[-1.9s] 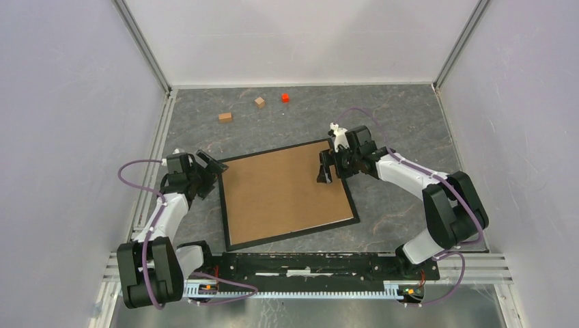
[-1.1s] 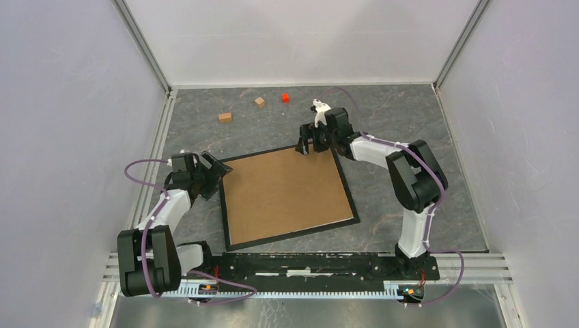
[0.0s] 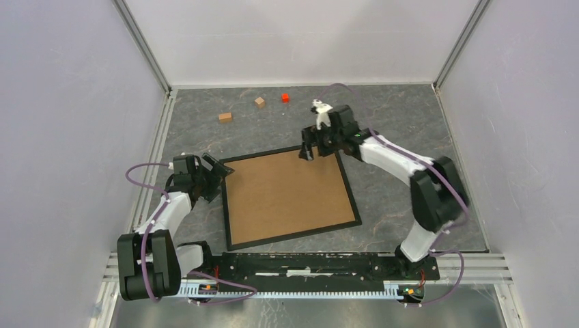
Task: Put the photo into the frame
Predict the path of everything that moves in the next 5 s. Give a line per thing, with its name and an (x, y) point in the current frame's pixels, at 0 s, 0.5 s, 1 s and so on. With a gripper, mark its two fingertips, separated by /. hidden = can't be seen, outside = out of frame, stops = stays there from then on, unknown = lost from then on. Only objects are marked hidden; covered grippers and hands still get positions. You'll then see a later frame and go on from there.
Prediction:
robot's left gripper: (221, 189)/(233, 171) (225, 190)/(237, 171) (226, 177)/(241, 160) (216, 182)/(232, 175) (221, 191)/(232, 187) stops
robot's right gripper: (301, 155)/(319, 148) (341, 189)/(360, 186) (335, 192)/(354, 188) (351, 184)/(371, 179) (348, 188)/(366, 183) (359, 197)/(363, 197) (355, 204)/(358, 204) (352, 205)/(355, 204) (351, 207)/(354, 207) (346, 201)/(352, 200) (346, 166)/(355, 165)

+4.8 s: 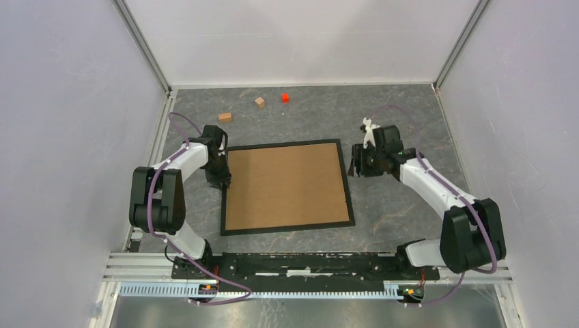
robot's left gripper: (223, 189)/(229, 187) (223, 189)/(229, 187) (223, 189)/(229, 187) (223, 189)/(229, 187) (223, 189)/(229, 187) (223, 189)/(229, 187) (223, 189)/(229, 187) (223, 189)/(229, 187) (223, 189)/(230, 187) (230, 184)/(238, 182) (223, 178)/(247, 171)
robot's right gripper: (348, 174)/(360, 173) (344, 164)/(348, 164) (342, 163)/(346, 163) (345, 160)/(348, 160) (343, 161)/(346, 161) (341, 162)/(344, 162) (340, 163)/(343, 163) (337, 162)/(341, 161) (334, 171)/(344, 169) (341, 192)/(351, 190) (341, 178)/(358, 175)

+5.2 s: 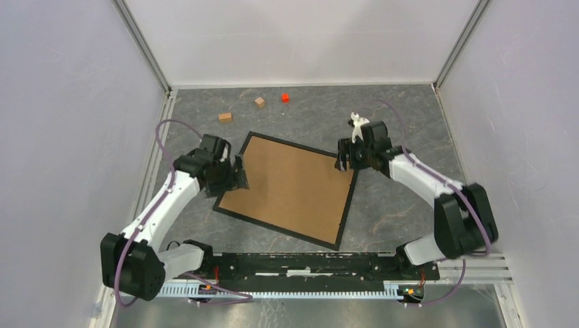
robot's left gripper: (224, 194)/(248, 187) (247, 227)/(266, 216) (252, 218)/(272, 206) (250, 214)/(271, 203) (242, 192)/(263, 182) (238, 175)/(260, 167) (245, 205)/(257, 202) (248, 208)/(258, 205) stops
robot's right gripper: (336, 165)/(352, 162) (323, 159)/(336, 158) (329, 156)/(342, 154) (331, 155)/(344, 154) (340, 191)/(351, 189) (343, 195)/(356, 193) (347, 190)/(355, 189) (347, 193)/(352, 192) (349, 195)/(353, 195) stops

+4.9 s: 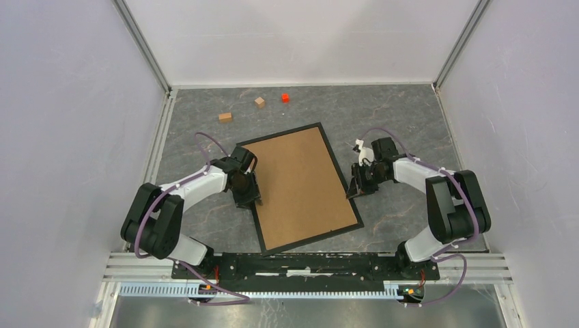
robot's right gripper: (347, 196)/(351, 196) (342, 196)/(350, 194) (338, 156)/(344, 155) (348, 193)/(351, 192) (347, 194)/(350, 193) (348, 194)/(350, 193) (348, 197)/(351, 195) (348, 197)/(351, 196) (348, 200)/(352, 198) (341, 198)/(350, 193) (343, 167)/(348, 166)

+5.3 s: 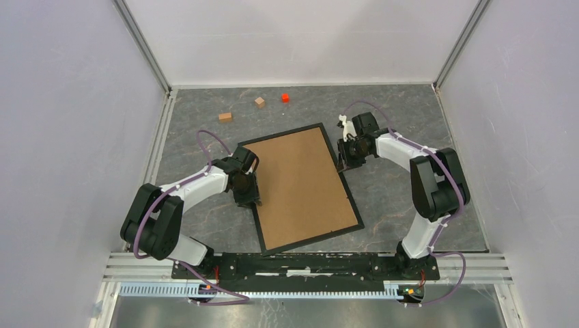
robot's right gripper: (338, 169)/(342, 169) (338, 164)/(341, 164) (337, 165)/(340, 165) (336, 166)/(339, 166) (330, 165)/(335, 164) (332, 181)/(341, 180) (339, 162)/(347, 162) (341, 161)/(346, 161) (346, 155)/(350, 155) (345, 153)/(348, 154) (342, 153)/(345, 153)

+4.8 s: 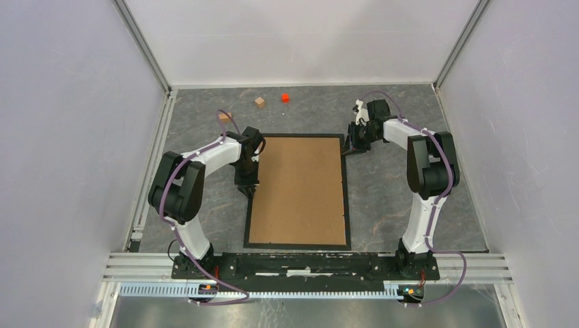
black picture frame with brown backing: (298, 192) (298, 192) (296, 187) (294, 183) (294, 182) (296, 180) (295, 179) (297, 180) (303, 186) (300, 188) (298, 187)
robot's left gripper: (250, 196)/(252, 196) (250, 196)/(252, 196) (249, 196)/(252, 196) (248, 195)/(251, 195) (250, 193)/(253, 193) (252, 161)/(269, 162) (244, 207)/(268, 205) (254, 224)/(277, 220) (249, 221)/(268, 217) (243, 205)/(246, 204) (235, 191)/(238, 191)
robot's right gripper: (342, 153)/(346, 153) (342, 153)/(345, 153) (334, 147)/(338, 147) (322, 148)/(334, 145) (333, 192)/(345, 190) (326, 209)/(338, 206) (331, 150)/(345, 150) (331, 134)/(344, 135) (348, 157)/(361, 157) (354, 178)/(368, 178) (351, 187)/(364, 186)

